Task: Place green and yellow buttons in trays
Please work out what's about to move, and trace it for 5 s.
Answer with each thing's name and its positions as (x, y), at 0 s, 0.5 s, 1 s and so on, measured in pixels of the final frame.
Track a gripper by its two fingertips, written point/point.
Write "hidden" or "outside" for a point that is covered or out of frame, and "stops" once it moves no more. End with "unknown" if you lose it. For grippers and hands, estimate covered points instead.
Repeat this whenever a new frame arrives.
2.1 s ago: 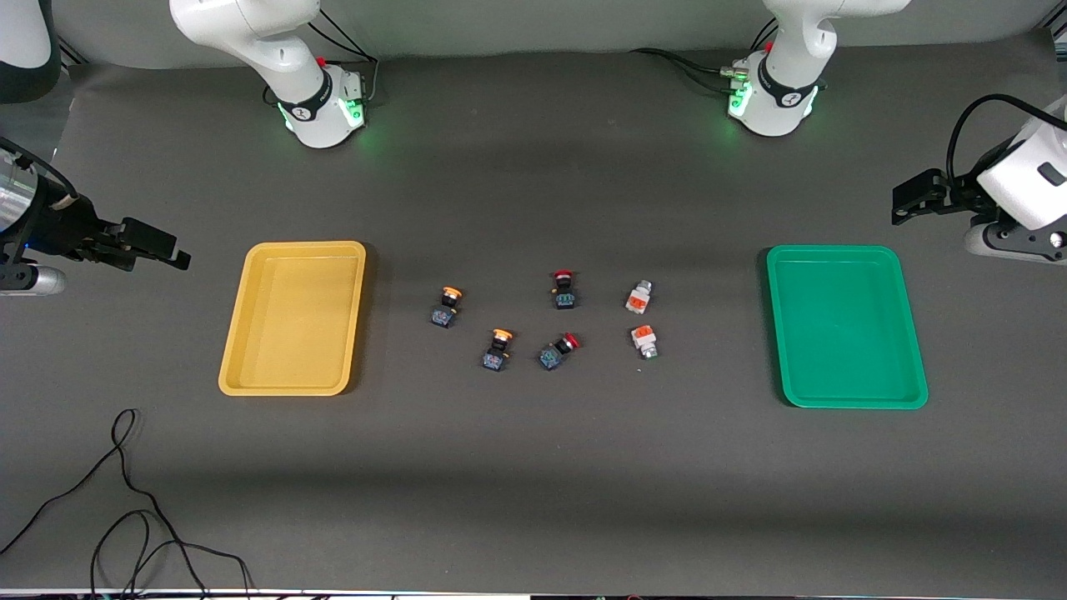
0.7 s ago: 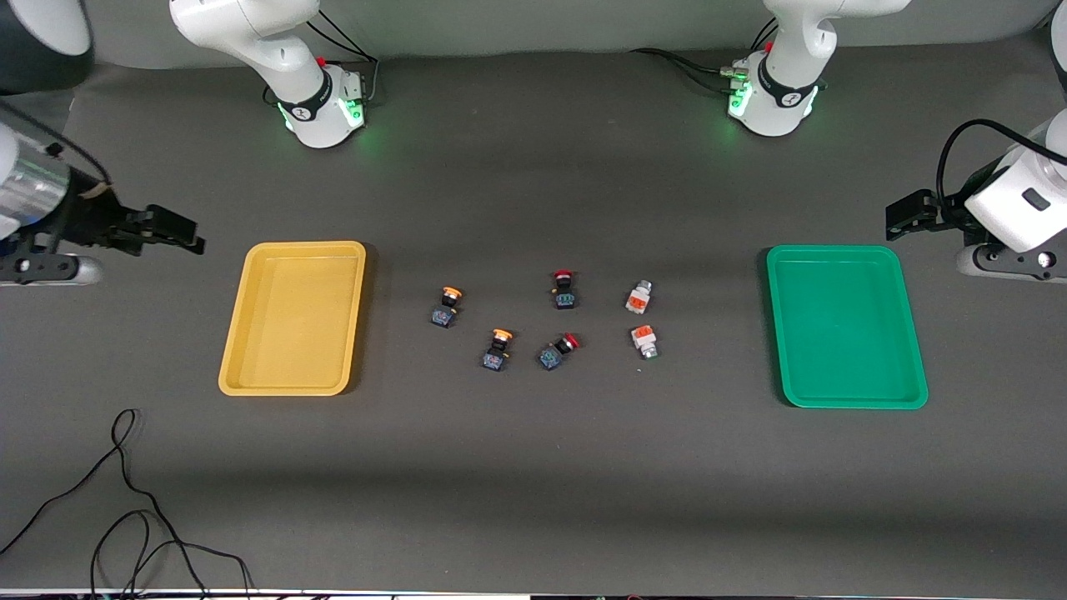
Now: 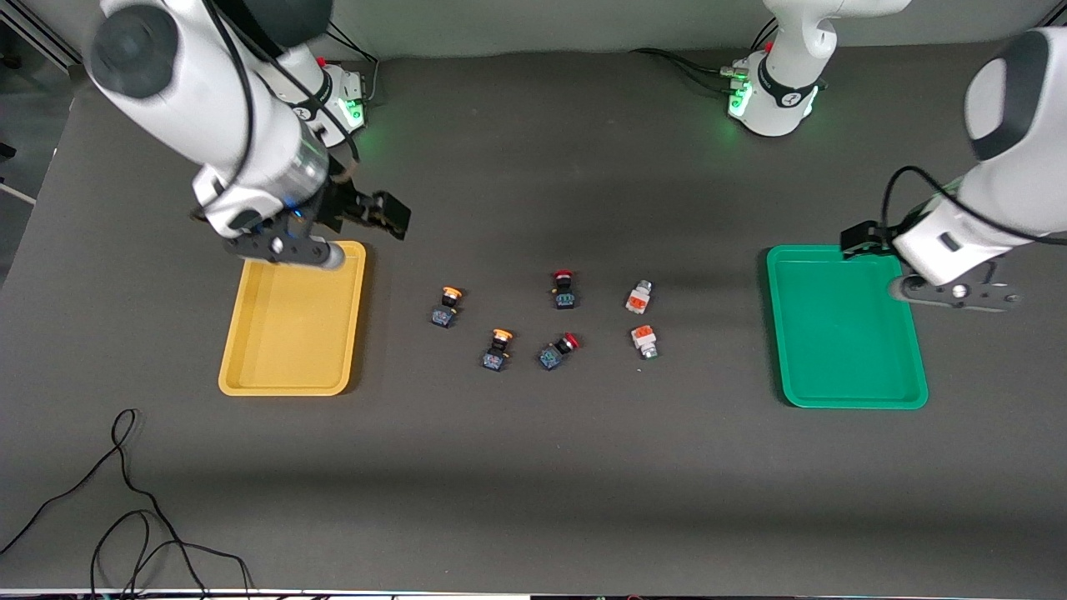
yellow-capped black button: (447, 307) (447, 307) (447, 307) (447, 307) (447, 307) (442, 308) (369, 294) (243, 289) (253, 309) (274, 332) hidden
white and orange button: (638, 297) (638, 297) (638, 297) hidden hidden hidden hidden hidden hidden (829, 330) (819, 331)
robot's left gripper: (847, 254)/(911, 261) (731, 252)/(790, 255) (636, 232)/(692, 235) (609, 271)/(657, 275) (612, 284)/(655, 291) (623, 295)/(663, 304) (629, 301)/(647, 305) (638, 290)/(658, 292) (777, 309)/(798, 306) (821, 335)/(841, 334) (809, 340)/(847, 340)
robot's right gripper: (342, 227)/(401, 233) (387, 285)/(436, 295) (407, 317)/(448, 331) (418, 315)/(457, 329) (432, 307)/(461, 318) (438, 310)/(454, 316) (369, 301)/(387, 309) (229, 292)/(248, 296) (259, 326)/(276, 327) (257, 332)/(293, 335) (346, 332)/(391, 343)

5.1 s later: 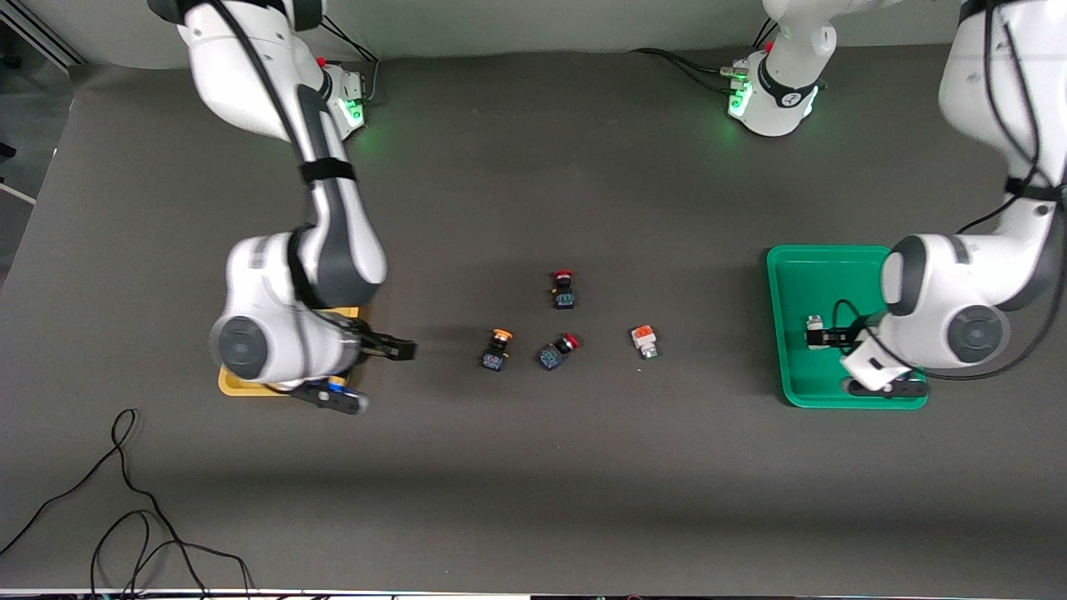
yellow-capped black button: (497, 348) (497, 348) (495, 349) (430, 357) (364, 365) (312, 362) hidden (317, 308) stops
white and orange button: (644, 342) (644, 342) (644, 342) hidden hidden hidden hidden (765, 312) (868, 333) stops
robot's left gripper: (816, 338)/(861, 338) (845, 330)/(902, 331) (710, 331)/(763, 326) (635, 340)/(680, 327) (624, 352)/(665, 338) (626, 345)/(649, 336) (643, 326)/(663, 320) (805, 306)/(829, 305) (885, 329)/(906, 330) (858, 334)/(881, 336) (892, 327)/(946, 329)
robot's right gripper: (366, 334)/(411, 346) (438, 351)/(477, 369) (483, 342)/(518, 361) (493, 353)/(506, 360) (389, 364)/(404, 371) (304, 342)/(319, 344) (299, 317)/(317, 317) (268, 319)/(311, 321) (215, 324)/(259, 328) (174, 332)/(222, 336) (135, 329)/(185, 331)

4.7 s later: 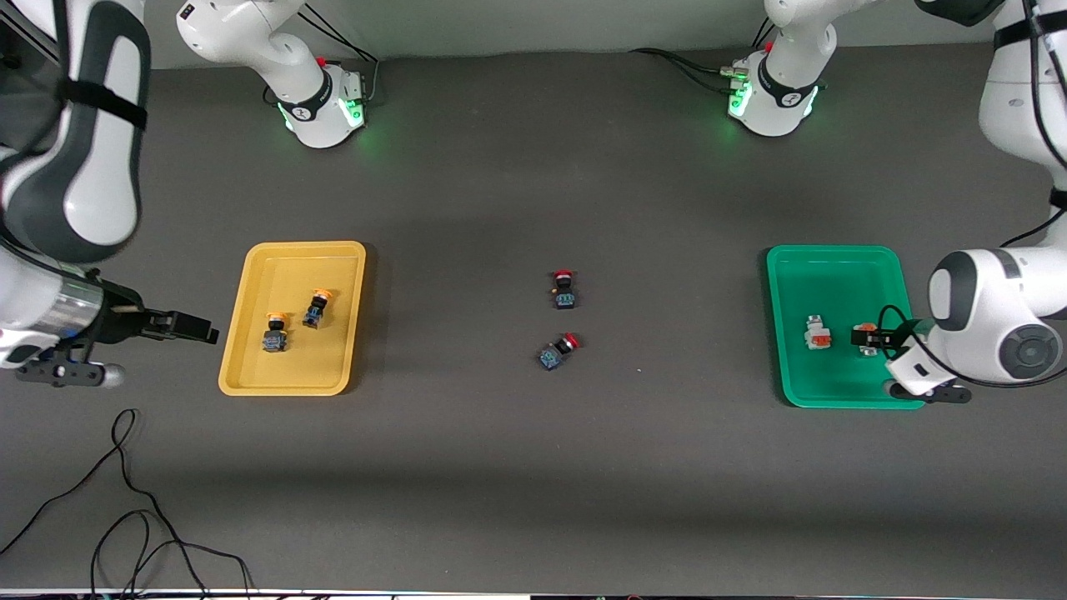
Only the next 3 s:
robot's left gripper: (859, 336)/(900, 338) (931, 304)/(992, 306) (939, 237)/(1011, 243) (892, 217)/(963, 227) (897, 211)/(969, 219) stops
robot's right gripper: (166, 334)/(215, 338) (111, 320)/(162, 321) (105, 308)/(159, 308) (107, 305)/(162, 302) stops

